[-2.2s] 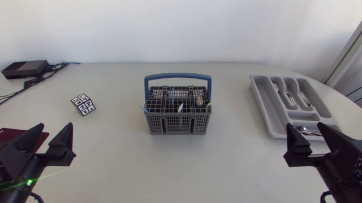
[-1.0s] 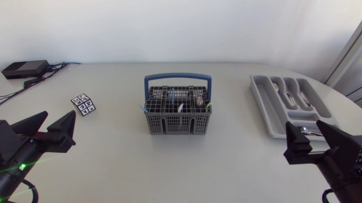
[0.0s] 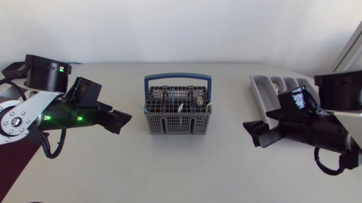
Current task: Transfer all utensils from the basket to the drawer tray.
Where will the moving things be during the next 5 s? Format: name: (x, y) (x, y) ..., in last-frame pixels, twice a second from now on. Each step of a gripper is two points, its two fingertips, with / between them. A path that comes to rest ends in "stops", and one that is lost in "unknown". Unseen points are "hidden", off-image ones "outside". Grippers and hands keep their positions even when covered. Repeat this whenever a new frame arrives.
blue straw: (150, 117) (150, 117) (150, 117) (150, 116) (149, 110) (141, 86) (150, 79) (172, 102) (183, 113) (185, 115) (213, 108)
robot's left gripper: (110, 110)/(130, 120) (129, 102)/(144, 112) (135, 104)/(143, 109) (140, 106)/(142, 107) (142, 104)/(142, 104) (134, 75)/(135, 76) (136, 60)/(136, 60) (165, 89)/(165, 89) (176, 96)/(177, 96) (177, 97)/(177, 97) (173, 81)/(180, 82)
robot's right gripper: (239, 124)/(263, 113) (229, 132)/(249, 117) (228, 133)/(248, 118) (227, 133)/(247, 118) (226, 134)/(246, 119) (226, 132)/(246, 116) (225, 135)/(244, 117) (196, 126)/(213, 104) (181, 133)/(193, 117) (181, 126)/(184, 122) (181, 129)/(182, 128)

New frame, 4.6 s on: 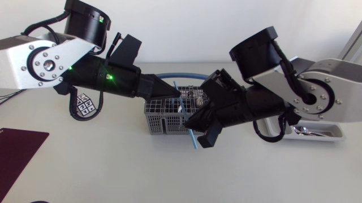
blue straw: (185, 115) (221, 106) (256, 97) (278, 97) (281, 105) (269, 115) stops
blue straw: (173, 104) (173, 104) (173, 104) (173, 104) (173, 104) (173, 104) (173, 104) (173, 104) (173, 100) (170, 90) (166, 72)
robot's left gripper: (177, 97)/(177, 97) (167, 66)/(176, 65) (150, 66)/(163, 70) (154, 81)/(168, 89) (157, 90)/(171, 99) (164, 96)/(177, 106) (163, 92)/(176, 101) (169, 91)/(176, 96) (173, 93)/(173, 94) (170, 75)/(171, 75) (162, 46)/(162, 46)
robot's right gripper: (181, 126)/(183, 124) (183, 132)/(183, 131) (238, 110)/(239, 110) (270, 102)/(271, 102) (274, 108)/(275, 108) (263, 111)/(271, 111) (256, 115)/(273, 114) (253, 114)/(270, 113) (251, 114)/(267, 113) (249, 113)/(267, 110) (241, 102)/(259, 97)

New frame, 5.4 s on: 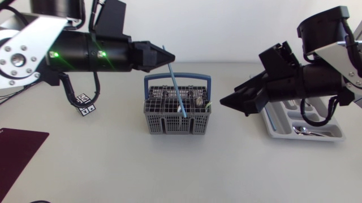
blue straw: (174, 81) (186, 105) (188, 105) (188, 105) (194, 111) (238, 106) (281, 101) (274, 110) (272, 115) stops
robot's left gripper: (172, 62)/(172, 62) (184, 84)/(184, 84) (185, 84)/(186, 84) (185, 84)/(186, 84) (175, 53)/(183, 50) (155, 48)/(167, 48) (174, 80)/(186, 87) (174, 92)/(186, 101) (173, 101)/(183, 112) (173, 104)/(181, 112) (175, 107)/(178, 110)
robot's right gripper: (216, 102)/(231, 90) (190, 122)/(201, 109) (183, 125)/(188, 119) (185, 122)/(186, 122) (188, 127)/(188, 126) (243, 108)/(243, 107) (276, 111)/(276, 111) (272, 114)/(273, 114) (263, 116)/(279, 115) (249, 109)/(268, 105) (240, 113)/(260, 106)

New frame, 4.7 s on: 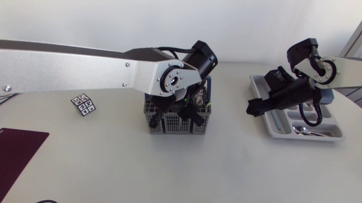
small metal spoon: (180, 115) (180, 113) (180, 111) (181, 102) (184, 96) (192, 102) (199, 108) (202, 114) (218, 119) (271, 121) (300, 126)
robot's left gripper: (174, 105)/(181, 111) (175, 108)/(177, 109) (176, 100)/(176, 100) (171, 78)/(172, 78) (174, 86)/(175, 86) (188, 99)/(189, 99) (192, 99)/(192, 99) (188, 97)/(193, 98) (179, 80)/(192, 81) (180, 79)/(194, 81) (181, 81)/(195, 85)
robot's right gripper: (243, 112)/(263, 106) (235, 114)/(256, 105) (224, 116)/(244, 105) (214, 114)/(234, 100) (202, 111)/(222, 93) (192, 110)/(208, 94) (193, 108)/(199, 102) (194, 113)/(196, 111) (210, 117)/(211, 116) (260, 121)/(261, 119) (292, 124)/(293, 123)

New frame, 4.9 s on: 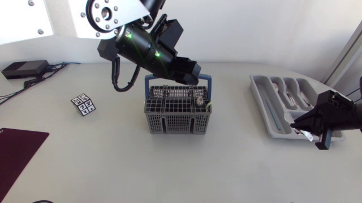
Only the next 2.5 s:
small metal spoon: (298, 126) (308, 126) (317, 127) (316, 132) stops
robot's left gripper: (181, 81)/(195, 85) (181, 84)/(194, 88) (180, 88)/(193, 92) (178, 98)/(190, 103) (178, 101)/(190, 107) (175, 104)/(187, 111)
robot's right gripper: (286, 124)/(287, 123) (307, 124)/(307, 123) (311, 125)/(311, 120) (299, 125)/(302, 112) (248, 120)/(254, 109) (216, 105)/(226, 100)

